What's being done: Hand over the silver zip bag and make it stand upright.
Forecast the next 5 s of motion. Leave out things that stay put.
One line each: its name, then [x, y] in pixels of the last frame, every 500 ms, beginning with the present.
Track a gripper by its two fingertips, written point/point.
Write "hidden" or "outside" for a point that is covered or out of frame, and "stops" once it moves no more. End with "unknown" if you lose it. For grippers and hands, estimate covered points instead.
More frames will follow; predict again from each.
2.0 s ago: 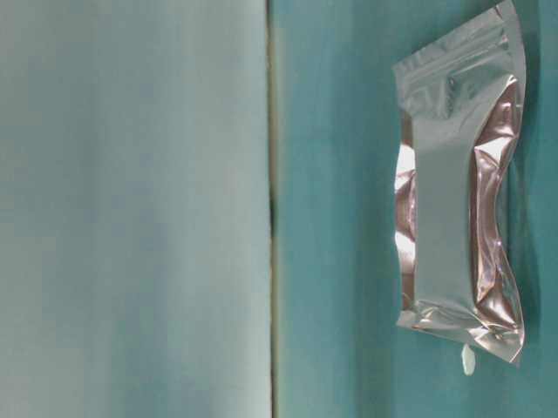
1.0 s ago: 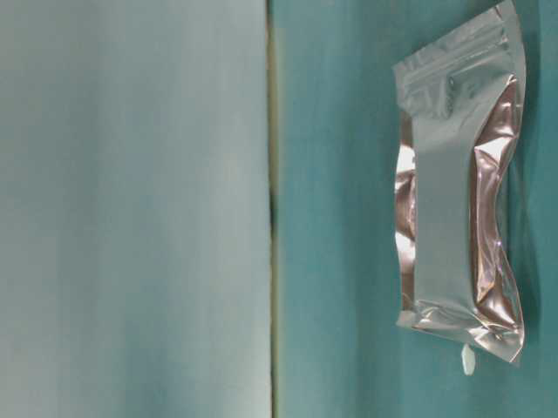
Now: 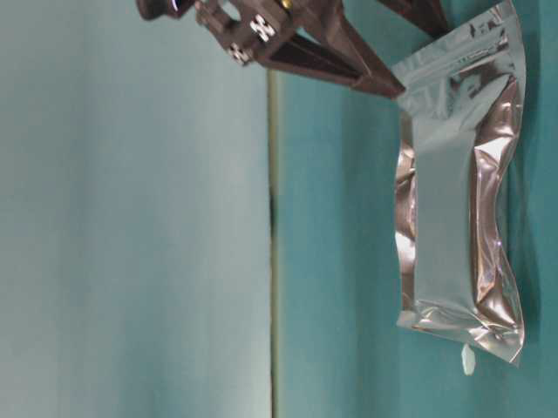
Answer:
silver zip bag: [459, 187] [459, 187] [459, 187] [444, 191] [420, 198] [394, 204] [312, 188] [275, 182] [295, 189] [310, 197] [312, 194]
left gripper: [402, 91]/[447, 41] [412, 116]/[443, 53] [427, 113]/[443, 71] [407, 116]/[417, 96] [363, 136]/[372, 121] [318, 155]/[325, 146] [228, 183]/[229, 178] [189, 205]/[187, 202] [218, 219]/[215, 216] [238, 231]/[236, 228] [249, 230]/[246, 226]

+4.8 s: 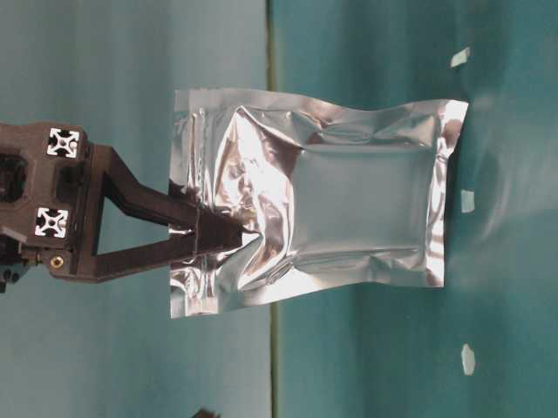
silver zip bag: [311, 199] [312, 188] [313, 191] [314, 195] [315, 196] [315, 196] [315, 196] [314, 197] [314, 204] stops
left gripper: [242, 236]/[240, 233] [257, 222]/[254, 219] [258, 226]/[255, 223] [259, 230]/[256, 227] [261, 232]/[257, 228] [262, 232]/[258, 228] [261, 231]/[255, 226] [231, 228]/[222, 221] [165, 195]/[157, 195] [76, 129]/[69, 131] [33, 61]/[26, 64]
right gripper: [216, 415]/[203, 410] [336, 348]/[310, 339] [360, 293]/[334, 288] [384, 239]/[359, 236] [394, 210]/[374, 211] [396, 195]/[382, 199] [398, 188]/[388, 195] [398, 192]/[388, 199] [398, 198]/[388, 205] stops

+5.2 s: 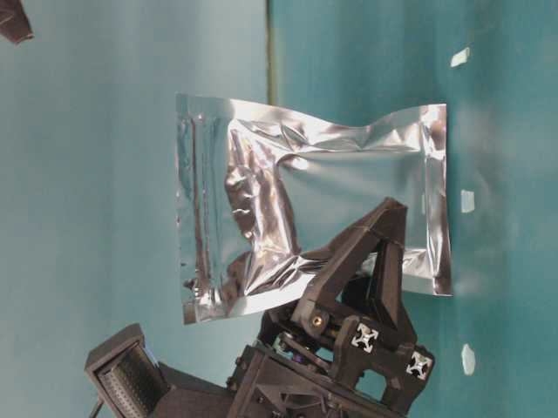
left gripper: [31, 37]/[24, 40] [35, 35]/[27, 39] [38, 34]/[31, 38] [43, 33]/[35, 37] [47, 31]/[39, 36] [50, 31]/[42, 36] [52, 31]/[44, 36] [53, 31]/[45, 36] [55, 31]/[47, 35] stops

